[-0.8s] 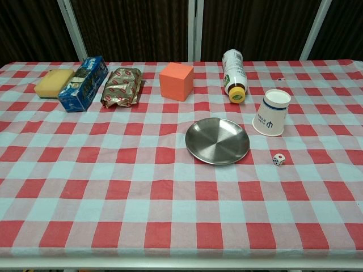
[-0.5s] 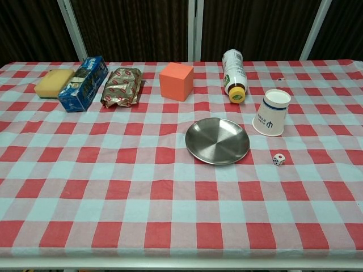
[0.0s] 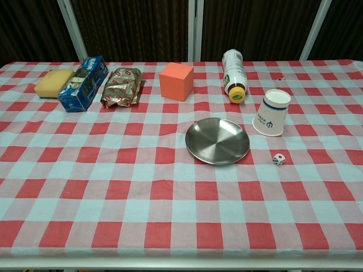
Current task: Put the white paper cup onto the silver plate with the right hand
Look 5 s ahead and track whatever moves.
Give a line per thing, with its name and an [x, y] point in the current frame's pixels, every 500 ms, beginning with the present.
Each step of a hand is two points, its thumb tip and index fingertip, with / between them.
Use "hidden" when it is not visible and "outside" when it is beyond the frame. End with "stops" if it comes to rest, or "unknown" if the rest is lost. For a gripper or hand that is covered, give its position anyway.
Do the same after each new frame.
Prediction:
small white die: [278, 159] [278, 159] [278, 159] [268, 145] [245, 137] [213, 137] [205, 135] [205, 135] [205, 135] [205, 135] hidden
white paper cup: [272, 113] [272, 113] [272, 113] [272, 113] [272, 113] [272, 113] [272, 113] [272, 113] [271, 111] [252, 103] [221, 115]
silver and black robot hand: outside [310, 156]/[293, 142] [286, 162]/[273, 151] [273, 149]/[263, 140] [248, 142]/[240, 135] [223, 135]/[207, 120] [263, 114]/[238, 81] [292, 110]/[273, 72] [275, 114]/[264, 90] [254, 104]/[244, 86] [222, 117]/[211, 98]

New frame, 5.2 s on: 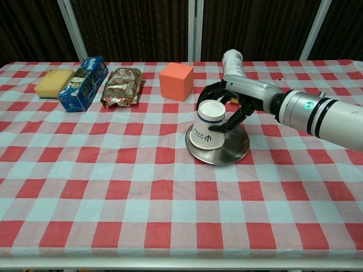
white paper cup: [209, 125] [213, 132] [210, 133] [215, 134] [212, 137] [210, 131] [210, 144] [207, 144] [206, 143] [203, 143] [212, 128]
round silver plate: [217, 141] [217, 142] [216, 143] [216, 143] [214, 147] [211, 141] [210, 153] [206, 155] [204, 157] [202, 158] [203, 152]
silver and black robot hand: [209, 128]/[197, 109] [215, 135]/[201, 117] [213, 137]/[197, 117] [218, 138]/[202, 118] [214, 141]/[199, 121] [212, 134]/[198, 116] [213, 148]/[196, 129] [209, 149]/[192, 130] [208, 148]/[191, 129] [206, 147]/[189, 129] [214, 132]/[199, 110]

